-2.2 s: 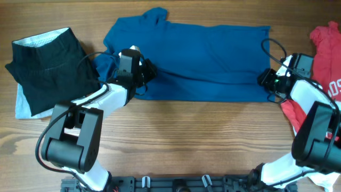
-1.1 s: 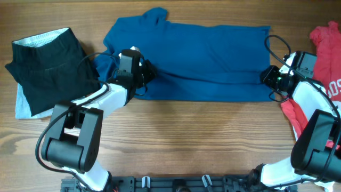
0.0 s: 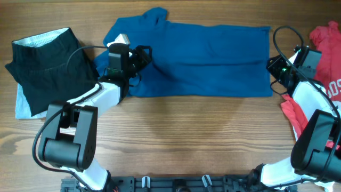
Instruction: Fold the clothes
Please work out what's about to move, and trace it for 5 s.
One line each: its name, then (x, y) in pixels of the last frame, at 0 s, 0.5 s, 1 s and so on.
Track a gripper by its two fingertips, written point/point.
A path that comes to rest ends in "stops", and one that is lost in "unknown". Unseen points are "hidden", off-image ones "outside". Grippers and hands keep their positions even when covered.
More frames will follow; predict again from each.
blue shirt: (184, 58) (183, 59) (183, 61) (182, 64) (186, 78) (190, 86) (191, 86) stops
robot's left gripper: (139, 52)/(147, 46) (136, 77)/(147, 69) (135, 78)/(147, 68) (134, 81)/(147, 71) (135, 102)/(148, 92) (129, 106)/(147, 95) (114, 112)/(134, 100) (117, 121)/(129, 114) (104, 118)/(113, 113) (113, 118)/(119, 115) (101, 116)/(101, 115)
robot's right gripper: (269, 61)/(275, 67) (263, 86)/(274, 96) (261, 84)/(273, 93) (264, 93)/(264, 93) (280, 110)/(280, 110) (286, 112)/(286, 112) (292, 101)/(292, 101) stops

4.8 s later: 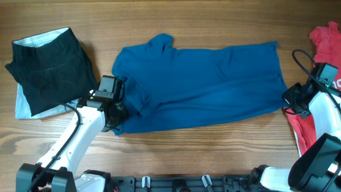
robot's left gripper: (114, 117)/(114, 117) (92, 112)/(93, 111) (92, 108)/(100, 102) (108, 99)/(116, 94) (117, 114)/(125, 109) (115, 116)/(125, 110) (111, 87)/(128, 80) (112, 39)/(127, 32) (116, 44)/(128, 38) (121, 47)/(127, 45) (125, 51)/(125, 51)
robot's right gripper: (291, 103)/(292, 103) (292, 103)/(292, 103) (288, 99)/(297, 109) (278, 93)/(286, 100) (270, 98)/(280, 107) (272, 108)/(282, 117) (274, 82)/(287, 95) (271, 75)/(287, 87) (272, 75)/(287, 88) (272, 75)/(287, 88) (273, 72)/(289, 83)

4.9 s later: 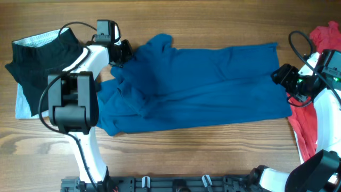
blue shirt: (192, 88) (192, 88) (192, 88) (192, 89) (192, 89) (192, 89) (191, 90) (189, 96) (187, 103) stops
robot's left gripper: (126, 52)/(126, 52) (123, 53)/(123, 53) (123, 55)/(123, 55) (123, 55)/(123, 55) (123, 55)/(123, 55) (123, 55)/(123, 55) (119, 58)/(119, 58) (115, 71)/(115, 71) (113, 87)/(113, 87) (113, 94)/(113, 94) (117, 110)/(117, 110)
robot's right gripper: (272, 75)/(288, 86) (266, 50)/(286, 61) (267, 38)/(282, 48) (265, 35)/(279, 44) (267, 40)/(275, 46) (270, 47)/(270, 48) (290, 49)/(290, 49) (290, 72)/(290, 72) (294, 86)/(294, 86) (296, 87)/(297, 87) (298, 93)/(299, 94)

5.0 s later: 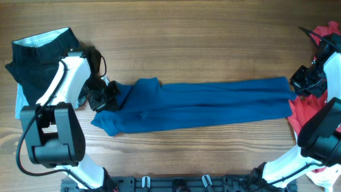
robot's left gripper: (117, 110)/(117, 110) (108, 113)/(112, 111) (107, 93)/(116, 88) (128, 87)/(138, 82) (134, 84)/(141, 82) (129, 84)/(138, 81) (136, 85)/(136, 85) (134, 87)/(134, 87) (125, 97)/(130, 96) (126, 96)/(127, 96) (137, 107)/(137, 107)
robot's right gripper: (298, 93)/(299, 94) (298, 92)/(303, 96) (282, 82)/(288, 86) stops

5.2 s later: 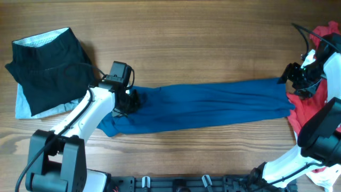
blue shirt: (190, 107) (190, 107) (176, 101) (175, 103) (173, 103) (180, 100) (190, 96) (180, 98) (173, 99) stops
robot's left gripper: (130, 106)/(132, 106) (125, 106)/(131, 104) (108, 95)/(113, 91) (111, 102)/(118, 96) (111, 102)/(119, 96) stops
robot's right gripper: (278, 83)/(295, 93) (274, 89)/(293, 100) (271, 89)/(290, 100) (257, 93)/(274, 102) (246, 96)/(259, 100) (259, 94)/(259, 95) (278, 79)/(278, 79) (241, 78)/(242, 78) (217, 77)/(220, 76) (204, 79)/(214, 77) (199, 84)/(214, 82)

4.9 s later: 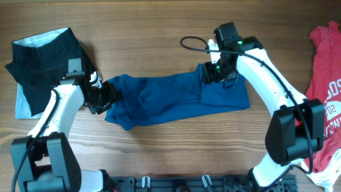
robot's left gripper: (108, 103)/(119, 96) (108, 104)/(119, 97) (108, 104)/(119, 97) (108, 104)/(119, 96) (108, 104)/(119, 97) (108, 104)/(119, 97) (108, 105)/(119, 97) (107, 108)/(119, 100) (104, 100)/(118, 92) (109, 99)/(124, 95) (118, 101)/(123, 99)
robot's right gripper: (202, 80)/(216, 78) (195, 89)/(209, 89) (201, 91)/(208, 92) (207, 96)/(207, 96) (211, 103)/(211, 103) (210, 106)/(210, 106) (202, 108)/(212, 105) (205, 92)/(221, 88) (214, 89)/(232, 87) stops

